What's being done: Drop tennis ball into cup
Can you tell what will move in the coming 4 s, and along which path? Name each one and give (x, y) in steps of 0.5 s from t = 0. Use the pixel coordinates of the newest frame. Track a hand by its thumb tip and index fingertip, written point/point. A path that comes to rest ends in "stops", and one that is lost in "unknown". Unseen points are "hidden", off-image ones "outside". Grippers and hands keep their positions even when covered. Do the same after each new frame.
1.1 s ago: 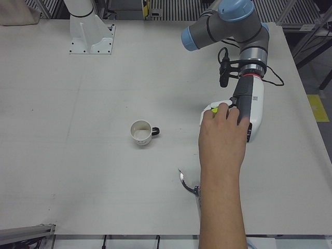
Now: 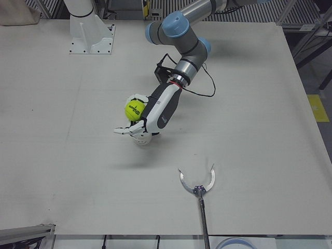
yellow tennis ball: (135, 110) (133, 114) (132, 118) (137, 126) (139, 130) (140, 132) stops
five-fingered robot hand: (127, 106)/(114, 131) (124, 110)/(117, 140) (121, 114)/(119, 150) (118, 109)/(121, 152) (118, 100)/(123, 147) (120, 87)/(126, 137) (123, 80)/(130, 130) (127, 78)/(135, 128) (131, 76)/(140, 125)

